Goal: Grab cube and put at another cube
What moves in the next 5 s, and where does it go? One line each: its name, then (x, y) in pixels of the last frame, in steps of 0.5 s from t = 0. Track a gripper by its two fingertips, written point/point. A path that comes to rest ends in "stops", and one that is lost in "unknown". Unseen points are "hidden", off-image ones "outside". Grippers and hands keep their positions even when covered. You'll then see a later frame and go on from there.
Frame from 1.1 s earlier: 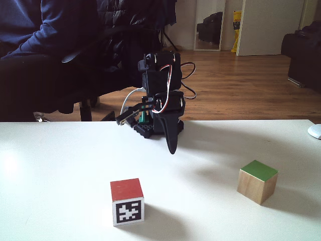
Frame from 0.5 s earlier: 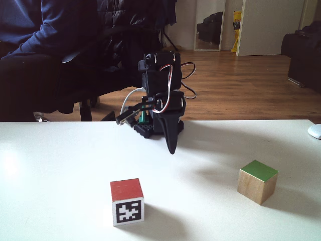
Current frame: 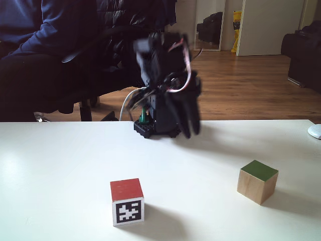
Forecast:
green-topped wooden cube: (257, 182) (257, 182) (257, 182) (257, 182) (257, 182) (259, 181) (213, 142) (134, 143) (120, 147) (124, 163) (128, 170)
gripper: (191, 139)/(197, 137) (222, 135)/(252, 141) (235, 152)/(273, 166) (245, 170)/(284, 192) (248, 179)/(282, 200) (253, 181)/(273, 193) (207, 151)/(218, 156) (137, 153)/(131, 158) (123, 159)/(114, 164) (130, 172)/(122, 181) (133, 177)/(124, 189)

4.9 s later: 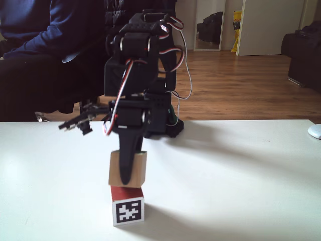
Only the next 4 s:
gripper: (134, 176)/(125, 187) (135, 172)/(120, 192) (174, 128)/(177, 116) (177, 142)/(182, 131) (181, 157)/(183, 155) (177, 155)/(177, 155) (170, 156)/(170, 156) stops

